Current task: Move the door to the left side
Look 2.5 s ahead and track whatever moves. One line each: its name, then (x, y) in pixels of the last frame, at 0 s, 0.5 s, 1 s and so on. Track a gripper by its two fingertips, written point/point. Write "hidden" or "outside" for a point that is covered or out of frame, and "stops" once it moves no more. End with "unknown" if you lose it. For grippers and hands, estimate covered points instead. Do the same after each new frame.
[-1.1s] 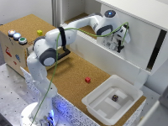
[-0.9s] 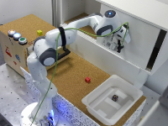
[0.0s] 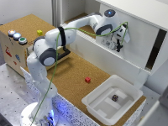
white sliding cabinet door: (125, 35) (124, 35) (122, 34) (120, 33) (119, 32) (117, 32)
gripper: (120, 40)/(118, 39) (119, 39)/(116, 38) (118, 38)/(115, 37) (116, 38)/(113, 36) (114, 37)/(112, 35) (112, 36)/(110, 34)

